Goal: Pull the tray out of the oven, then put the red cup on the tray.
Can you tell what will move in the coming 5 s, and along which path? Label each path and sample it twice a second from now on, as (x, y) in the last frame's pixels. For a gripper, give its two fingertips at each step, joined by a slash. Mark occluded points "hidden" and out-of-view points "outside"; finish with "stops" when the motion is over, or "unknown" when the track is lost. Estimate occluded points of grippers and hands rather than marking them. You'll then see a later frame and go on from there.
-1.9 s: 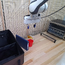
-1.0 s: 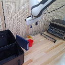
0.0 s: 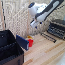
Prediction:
dark oven tray: (59, 28) (59, 28) (59, 28) (59, 28) (59, 28) (59, 28) (59, 28) (59, 28) (59, 28) (59, 29) (58, 29)
gripper: (40, 24)/(37, 28) (44, 23)/(40, 28) (46, 23)/(43, 28) (48, 24)/(45, 29) (50, 26)/(47, 30) (50, 27)/(48, 31) (53, 27)/(51, 32) (56, 28)/(54, 32) (58, 29)/(55, 33) (57, 29)/(56, 31) (56, 31)/(55, 31)

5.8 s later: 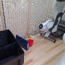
gripper: (52, 32)/(52, 32) (52, 32)/(51, 32) (51, 26)/(49, 30) (52, 24)/(49, 29) (54, 24)/(50, 28) (54, 25)/(49, 29) (52, 26)/(46, 29) (48, 28)/(42, 29) (43, 31)/(37, 31) (38, 36)/(32, 36) (36, 38)/(30, 39)

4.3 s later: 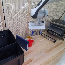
red cup: (31, 43) (31, 43) (31, 43) (31, 43) (31, 43) (31, 42) (31, 39) (31, 32) (35, 26) (40, 22) (45, 20)
gripper: (40, 34)/(34, 34) (36, 38)/(30, 38) (36, 39)/(30, 39) (36, 41)/(30, 41) (37, 43)/(31, 44) (35, 43)/(33, 44) (34, 40)/(34, 40) (34, 32)/(34, 32) (37, 26)/(37, 26) (43, 23)/(42, 23) (48, 21)/(47, 21)

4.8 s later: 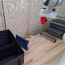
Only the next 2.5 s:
red cup: (43, 21) (48, 20) (52, 22) (54, 23) (54, 26) (54, 27)
gripper: (46, 22)/(46, 22) (50, 22)/(50, 22) (54, 23)/(54, 23) (57, 24)/(57, 24) (58, 27)/(58, 27) (57, 28)/(57, 28)

